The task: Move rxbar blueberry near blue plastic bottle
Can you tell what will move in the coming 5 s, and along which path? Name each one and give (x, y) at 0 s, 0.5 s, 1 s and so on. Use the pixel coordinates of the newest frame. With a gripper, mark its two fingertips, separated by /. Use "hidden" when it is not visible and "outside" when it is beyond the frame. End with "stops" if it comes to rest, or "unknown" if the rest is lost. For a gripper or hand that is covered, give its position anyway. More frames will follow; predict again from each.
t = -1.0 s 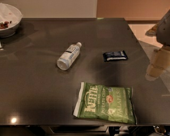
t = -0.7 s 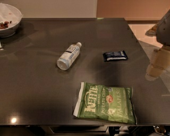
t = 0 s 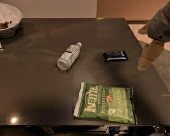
dark blue rxbar blueberry bar: (116, 56) (116, 56) (116, 56) (116, 56) (116, 56) (116, 56) (116, 56) (114, 55) (108, 53) (100, 54) (94, 57)
robot gripper: (141, 69)/(139, 32) (136, 65)/(134, 32) (129, 63)/(127, 35) (124, 62)/(122, 39) (120, 62)/(119, 43) (117, 62)/(116, 48) (116, 60)/(114, 50) (113, 58)/(112, 50) (108, 56)/(107, 48) (100, 57)/(99, 49) (94, 60)/(92, 52)

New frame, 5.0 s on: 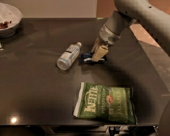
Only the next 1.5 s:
dark blue rxbar blueberry bar: (94, 57) (90, 59) (89, 61) (89, 63)
robot gripper: (94, 60)/(92, 52) (90, 63)/(88, 54) (89, 63)/(88, 54) (89, 64)/(87, 54)

